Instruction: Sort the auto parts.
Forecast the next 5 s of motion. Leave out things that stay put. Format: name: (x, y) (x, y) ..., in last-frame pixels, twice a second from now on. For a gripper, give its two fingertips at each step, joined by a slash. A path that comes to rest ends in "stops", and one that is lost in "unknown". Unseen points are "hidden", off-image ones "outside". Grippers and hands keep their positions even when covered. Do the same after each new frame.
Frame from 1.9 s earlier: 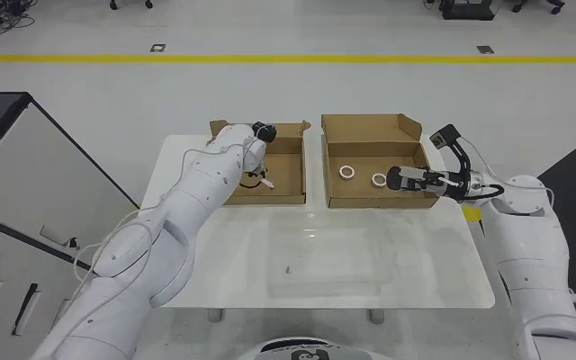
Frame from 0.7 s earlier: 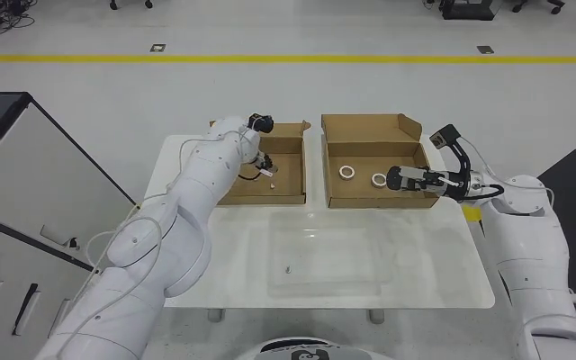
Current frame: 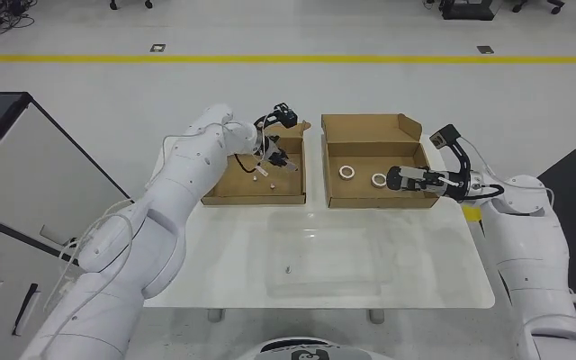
left gripper: (298, 169)/(284, 157) (302, 204)/(288, 191) (305, 229)/(292, 215) (306, 244)/(296, 229) (302, 255)/(296, 239) (298, 263)/(293, 247) (296, 273)/(292, 259) (293, 272)/(289, 261) (291, 273)/(288, 264) (291, 271)/(289, 266) (296, 262)/(295, 257)

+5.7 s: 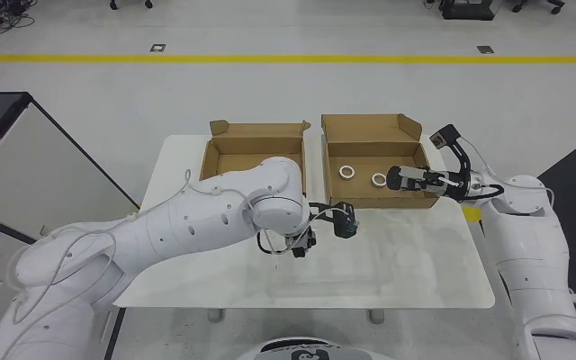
silver metal bolt: hidden hidden (327, 203) (326, 166) (310, 149) (252, 110) (220, 104) (237, 119) (222, 126) (229, 137) (166, 131)
left gripper: (304, 249)/(302, 245) (310, 239)/(308, 235) (327, 201)/(324, 198) (323, 165)/(321, 163) (305, 149)/(304, 145) (244, 113)/(248, 106) (214, 108)/(220, 101) (230, 122)/(235, 116) (214, 129)/(222, 123) (221, 139)/(228, 133) (159, 135)/(171, 129)

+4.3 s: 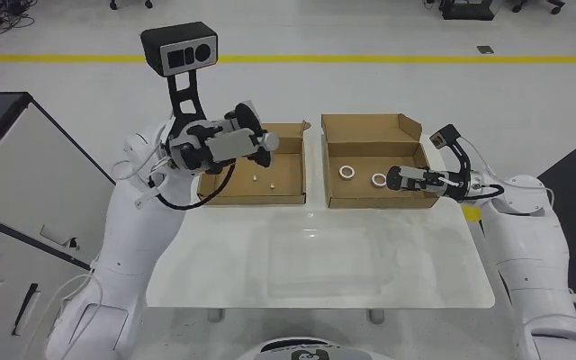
silver metal bolt: (269, 141) (168, 130) (162, 133) (317, 146) (314, 168) hidden hidden hidden hidden hidden hidden
left gripper: (260, 143)/(264, 137) (162, 133)/(174, 128) (156, 137)/(167, 131) (311, 145)/(311, 141) (312, 167)/(311, 164) (283, 164)/(281, 160) (255, 160)/(252, 156) (240, 161)/(238, 157) (236, 168)/(233, 165) (237, 174)/(230, 169) (247, 172)/(236, 164)

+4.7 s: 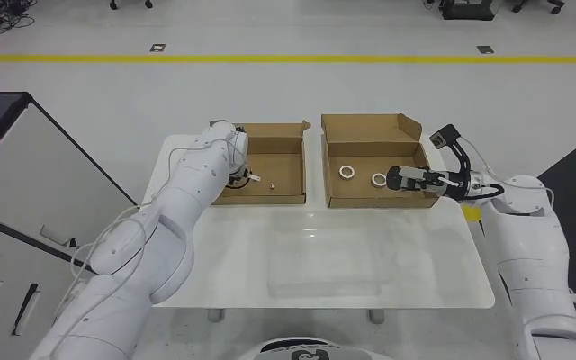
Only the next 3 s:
left gripper: (239, 175)/(229, 170) (252, 169)/(240, 161) (265, 162)/(250, 151) (272, 163)/(255, 147) (270, 195)/(251, 163) (267, 218)/(253, 176) (265, 231)/(255, 184)

